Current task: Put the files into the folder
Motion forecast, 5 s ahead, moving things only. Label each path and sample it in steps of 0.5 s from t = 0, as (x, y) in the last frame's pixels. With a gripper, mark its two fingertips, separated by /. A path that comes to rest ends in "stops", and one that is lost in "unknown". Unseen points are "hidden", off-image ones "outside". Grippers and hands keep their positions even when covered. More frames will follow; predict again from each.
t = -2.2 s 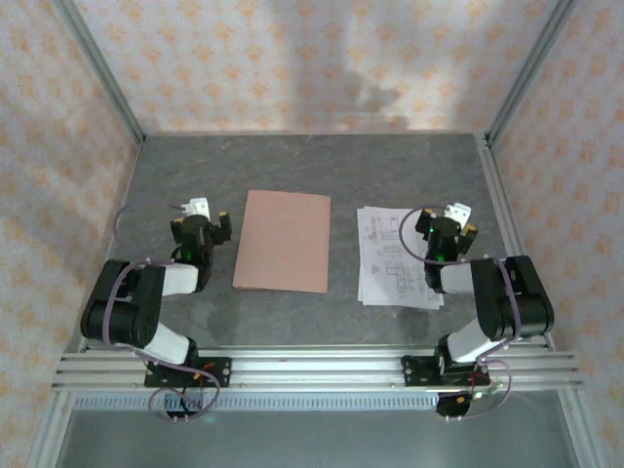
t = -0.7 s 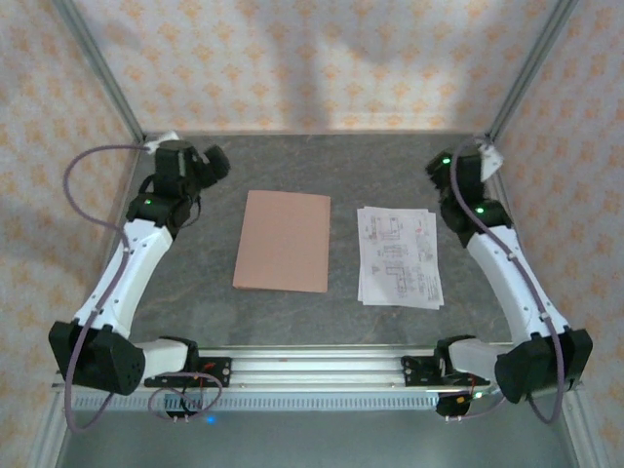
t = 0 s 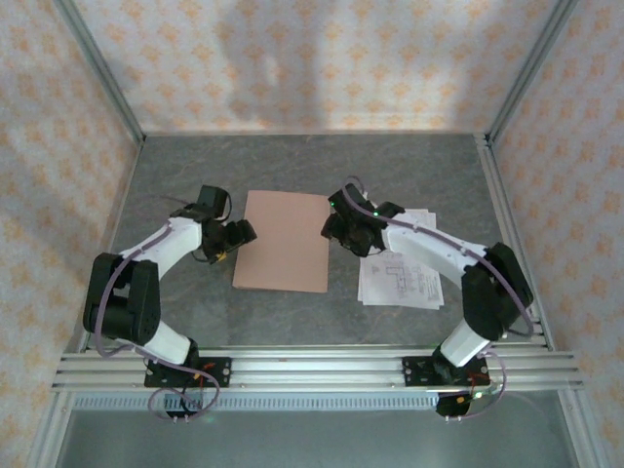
pinkish-brown folder: (283, 241) (287, 240) (292, 238) (293, 238) (293, 238) (293, 237) (293, 234) (293, 229) stops
robot's left gripper: (225, 253)/(250, 239) (240, 254)/(263, 241) (239, 245)/(265, 234) (244, 288)/(267, 268) (269, 290)/(285, 265) (276, 286)/(291, 260) (279, 275)/(292, 254) (279, 261)/(282, 255) (279, 265)/(282, 259) (250, 274)/(260, 254) (257, 272)/(265, 256)
robot's right gripper: (331, 232)/(353, 244) (331, 239)/(353, 250) (342, 236)/(358, 244) (337, 233)/(339, 233) (338, 241)/(339, 241) stops

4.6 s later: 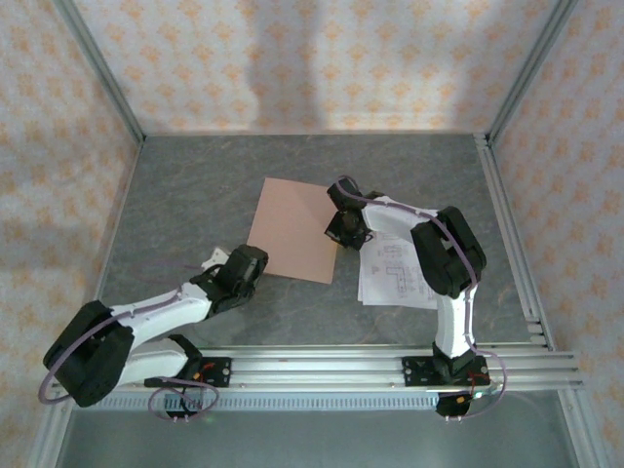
robot's left gripper: (251, 275)/(260, 256) (258, 271)/(265, 256) (266, 267)/(268, 263) (267, 258)/(267, 258) (261, 263)/(261, 262) (261, 260)/(260, 259) (261, 270)/(261, 260) (257, 241)/(284, 235) (292, 228)/(317, 243) (286, 231)/(288, 232) (259, 238)/(260, 238)
robot's right gripper: (339, 242)/(339, 243) (339, 243)/(339, 243) (339, 243)/(339, 243) (333, 238)/(342, 243) (334, 217)/(348, 230) (321, 227)/(331, 238) (317, 218)/(317, 218) (312, 199)/(313, 200) (307, 194)/(308, 194) (306, 195)/(306, 196) (325, 177)/(344, 193)

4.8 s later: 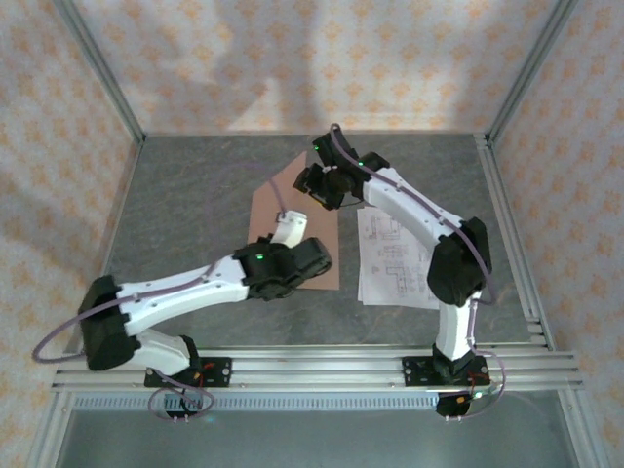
pinkish-brown folder: (292, 228) (279, 230) (267, 232) (265, 236) (270, 241) (270, 241) (270, 241) (272, 242) stops
robot's left gripper: (277, 236)/(278, 236) (234, 244)/(235, 244) (217, 251)/(218, 250) (192, 288)/(206, 274) (193, 303)/(203, 285) (191, 273)/(203, 248) (284, 237)/(301, 229) (319, 252)/(336, 250) (325, 255)/(342, 255) (331, 252)/(348, 253) (322, 250)/(341, 248)
robot's right gripper: (300, 189)/(315, 199) (313, 202)/(327, 212) (290, 229)/(301, 234) (314, 225)/(324, 230) (315, 224)/(325, 229) (311, 213)/(327, 221) (385, 209)/(401, 224) (413, 248)/(427, 263) (411, 250)/(424, 265) (397, 246)/(411, 260) (387, 232)/(410, 250)

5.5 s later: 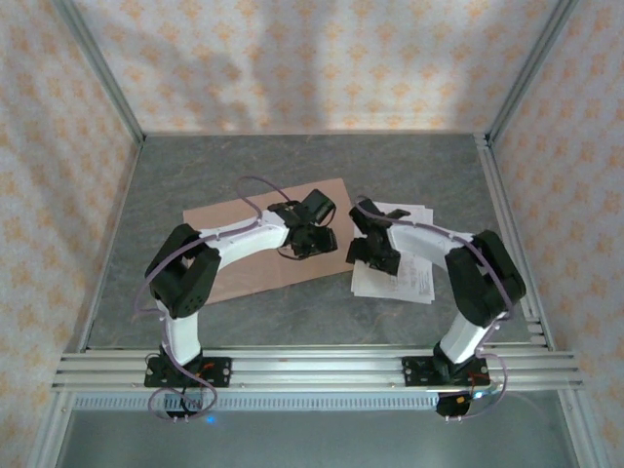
white sheet with technical drawings: (394, 252) (391, 248) (390, 247) (390, 247) (390, 247) (383, 241) (381, 240) (379, 239) (376, 238) stops
white sheet with red-marked drawings: (393, 250) (391, 248) (390, 247) (390, 247) (390, 247) (384, 241) (381, 241) (379, 240) stops
robot's left gripper: (314, 251)/(330, 247) (314, 253)/(330, 249) (314, 254)/(329, 250) (315, 255)/(331, 251) (322, 253)/(338, 249) (323, 260)/(339, 256) (339, 218)/(358, 214) (322, 251)/(342, 247) (331, 269)/(350, 264) stops
robot's right gripper: (356, 262)/(384, 269) (358, 263)/(380, 268) (356, 259)/(377, 265) (358, 255)/(382, 264) (388, 252)/(411, 264) (389, 250)/(403, 258) (389, 251)/(402, 258) (385, 249)/(398, 256) stops

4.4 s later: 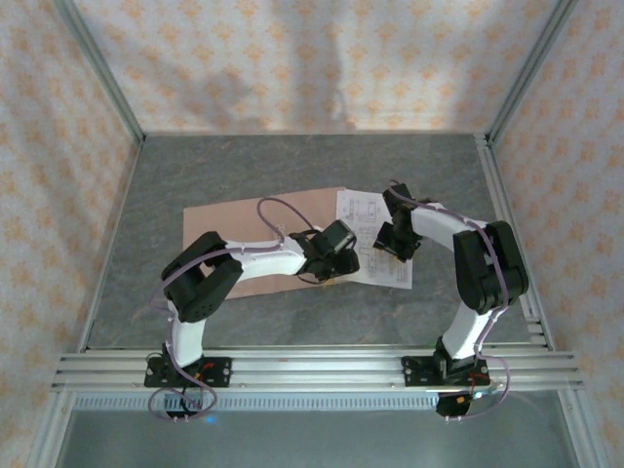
white sheet with technical drawings: (373, 238) (373, 238) (373, 238) (374, 237) (368, 230) (341, 208) (327, 209) (314, 209) (301, 213) (291, 215) (284, 217)
robot's left gripper: (334, 270)/(353, 265) (333, 269)/(351, 265) (336, 262)/(354, 258) (343, 259)/(355, 256) (348, 259)/(349, 259) (329, 215)/(330, 214) (307, 204)/(307, 203) (294, 208)/(294, 208) (279, 218)/(279, 217) (268, 222)/(268, 221) (266, 222)/(266, 221)
robot's right gripper: (381, 250)/(394, 257) (381, 250)/(394, 257) (381, 250)/(394, 257) (381, 250)/(394, 257) (376, 246)/(395, 256) (378, 208)/(397, 228) (360, 210)/(370, 234) (336, 200)/(340, 221) (324, 199)/(325, 211) (313, 212)/(316, 224) (304, 213)/(308, 225)

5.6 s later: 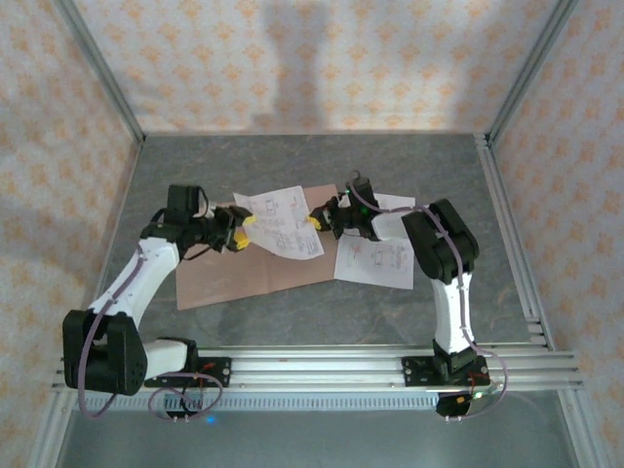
pinkish-brown folder: (263, 246) (263, 246) (274, 243) (290, 240) (290, 240) (290, 240) (290, 240) (290, 239) stops
white sheet with technical drawings: (279, 221) (286, 221) (285, 210) (287, 200) (282, 194) (274, 202) (268, 201) (263, 203) (261, 213) (259, 223) (254, 231)
white sheet with red-marked drawings: (375, 239) (375, 239) (380, 241) (387, 245) stops
robot's left gripper: (251, 236)/(255, 220) (200, 273)/(216, 256) (208, 260)/(221, 252) (226, 246)/(243, 237) (201, 271)/(205, 267) (205, 272)/(206, 272) (206, 272)/(206, 272) (206, 272)/(206, 271) (208, 271)/(208, 270) (209, 270)/(210, 269) (209, 256)/(210, 256)
robot's right gripper: (307, 219)/(307, 219) (311, 202)/(311, 202) (306, 195)/(306, 196) (310, 178)/(311, 178) (299, 178)/(299, 178) (292, 187)/(292, 187) (286, 189)/(286, 189) (278, 190)/(278, 190) (276, 199)/(276, 199) (280, 208)/(280, 208) (280, 216)/(280, 216)

